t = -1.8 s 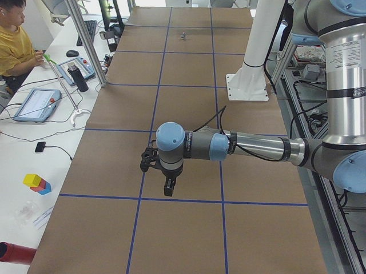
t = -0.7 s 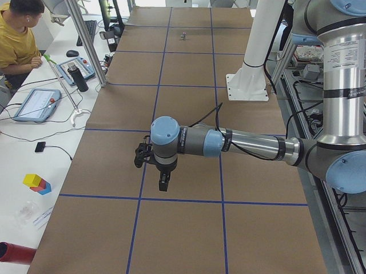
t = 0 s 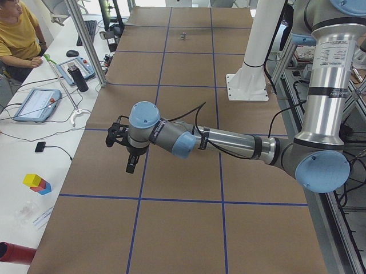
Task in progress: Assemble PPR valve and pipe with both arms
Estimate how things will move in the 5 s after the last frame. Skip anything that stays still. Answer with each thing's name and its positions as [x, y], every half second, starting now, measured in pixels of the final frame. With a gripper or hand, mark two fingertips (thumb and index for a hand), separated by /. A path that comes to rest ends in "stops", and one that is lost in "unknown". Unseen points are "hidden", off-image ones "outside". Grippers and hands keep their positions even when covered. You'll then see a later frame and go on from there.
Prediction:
white PPR valve: hidden hidden hidden [189, 141] [189, 141] [189, 141] [189, 141] [189, 141] [189, 141] [185, 127] [181, 109]
hand on the left: [41, 58]/[43, 61] [40, 58]/[43, 61] [40, 58]/[42, 61] [40, 50]/[43, 53] [40, 21]/[43, 22] [36, 14]/[37, 14] [33, 7]/[31, 5] [37, 7]/[37, 5] [40, 6]/[44, 5] [39, 7]/[42, 5] [36, 7]/[37, 5]
robot's left gripper: [132, 170]/[138, 151] [135, 149]/[144, 133] [163, 136]/[170, 121] [181, 137]/[186, 123] [185, 141]/[189, 128] [184, 144]/[189, 132] [185, 145]/[189, 133] [185, 146]/[189, 135] [187, 144]/[189, 138] [186, 138]/[188, 133] [177, 114]/[179, 109]

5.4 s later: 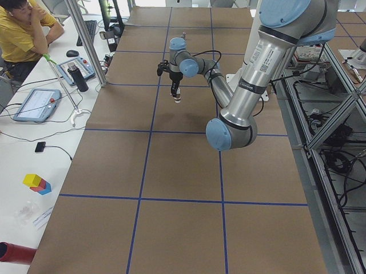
white PPR valve: [177, 95] [175, 89] [174, 83] [172, 78] [172, 79] [172, 81] [172, 81] hidden hidden hidden [172, 81]
hand on the left: [34, 8]/[33, 5] [32, 7]/[32, 4] [31, 6]/[31, 3] [30, 6]/[29, 2] [28, 5]/[27, 2] [30, 6]/[29, 3] [29, 5]/[28, 2] [46, 24]/[47, 21] [63, 44]/[68, 42] [73, 55]/[79, 54] [74, 55]/[80, 54]
robot's left gripper: [174, 97]/[176, 93] [174, 81]/[175, 77] [170, 79]/[171, 75] [170, 80]/[171, 76] [170, 81]/[171, 77] [170, 81]/[172, 74] [168, 80]/[171, 71] [166, 92]/[172, 84] [145, 122]/[156, 112] [142, 157]/[154, 143] [142, 162]/[155, 148]
robot's right gripper: [177, 7]/[175, 3] [177, 8]/[175, 3] [177, 8]/[175, 3] [177, 8]/[176, 3] [177, 8]/[176, 3] [177, 8]/[176, 3] [177, 8]/[175, 3] [176, 10]/[175, 5] [179, 16]/[179, 12] [184, 26]/[183, 21] [185, 34]/[184, 29]

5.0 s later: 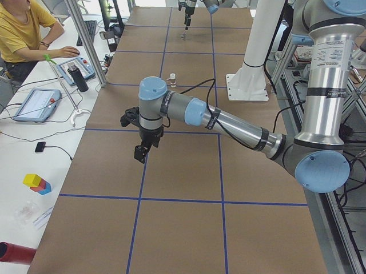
small metal pipe fitting: [184, 36] [184, 36] [184, 36] [184, 36] [184, 36] [179, 38] [172, 40] [166, 44] [169, 53] [171, 61] [170, 66]
robot's left gripper: [142, 162]/[155, 148] [143, 163]/[155, 148] [143, 163]/[155, 149] [143, 163]/[155, 149] [143, 164]/[155, 149] [143, 164]/[156, 150] [156, 176]/[166, 159] [173, 193]/[181, 174] stops
robot's right gripper: [185, 34]/[184, 29] [183, 40]/[182, 35] [183, 41]/[182, 38] [183, 41]/[182, 38] [183, 41]/[183, 38] [180, 42]/[179, 41] [171, 45]/[170, 44] [166, 46]/[166, 44] [170, 52]/[170, 50] [171, 62]/[172, 61] [171, 69]/[173, 67]

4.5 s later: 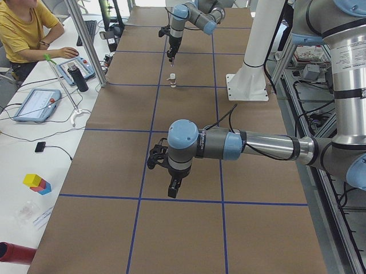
small metal pipe fitting: [172, 62] [170, 66] [169, 70] [168, 72] [169, 72] [170, 72] stops
hand on the right: outside outside outside outside [65, 24]/[70, 18] [67, 23]/[72, 18] [70, 23]/[74, 18] [71, 23]/[76, 18] [71, 23]/[76, 20] [57, 19]/[59, 15] [38, 14]/[37, 8]
robot's right gripper: [171, 63]/[172, 61] [171, 69]/[173, 67] [168, 71]/[170, 69] [167, 72]/[169, 71] [168, 71]/[170, 69] [169, 72]/[171, 70] stops

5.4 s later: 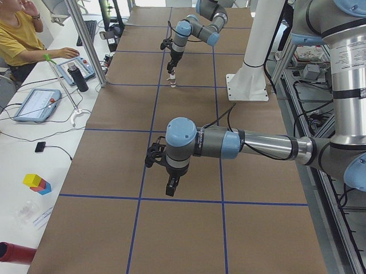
hand on the right: [23, 10]/[20, 3] [23, 10]/[20, 3] [23, 10]/[19, 4] [23, 11]/[19, 4] [37, 16]/[36, 11] [52, 22]/[54, 18] [67, 28]/[72, 25] stops
robot's left gripper: [171, 193]/[179, 173] [172, 193]/[179, 173] [173, 195]/[180, 174] [177, 201]/[183, 180] [179, 205]/[184, 184] [178, 204]/[183, 183] [181, 205]/[186, 184] stops
robot's right gripper: [170, 74]/[174, 69] [168, 71]/[173, 64] [157, 50]/[161, 43] [150, 22]/[151, 16] [163, 10]/[160, 5] [180, 10]/[177, 5] [185, 11]/[183, 6] stops

